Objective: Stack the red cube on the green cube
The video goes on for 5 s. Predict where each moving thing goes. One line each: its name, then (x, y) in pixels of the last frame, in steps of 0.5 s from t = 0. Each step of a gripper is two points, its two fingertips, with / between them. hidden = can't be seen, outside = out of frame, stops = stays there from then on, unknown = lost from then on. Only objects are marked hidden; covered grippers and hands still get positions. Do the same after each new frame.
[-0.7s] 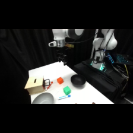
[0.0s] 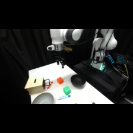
red cube: (60, 81) (60, 81) (60, 81) (60, 81) (60, 81) (60, 81) (60, 81) (62, 77) (66, 78) (69, 79) (69, 82)
gripper: (58, 64)/(63, 68) (56, 69)/(60, 73) (56, 73)/(60, 76) (56, 75)/(60, 79) (59, 78)/(63, 82) (60, 79)/(63, 82) (60, 80)/(62, 82) (62, 76)/(65, 79) (65, 74)/(68, 77) (68, 77)/(72, 80) (69, 80)/(72, 83)

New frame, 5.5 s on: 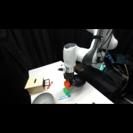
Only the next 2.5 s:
gripper: (67, 83)/(71, 86) (66, 84)/(69, 88) (65, 85)/(68, 88) (66, 85)/(69, 89) (65, 84)/(70, 90) (65, 84)/(71, 90)

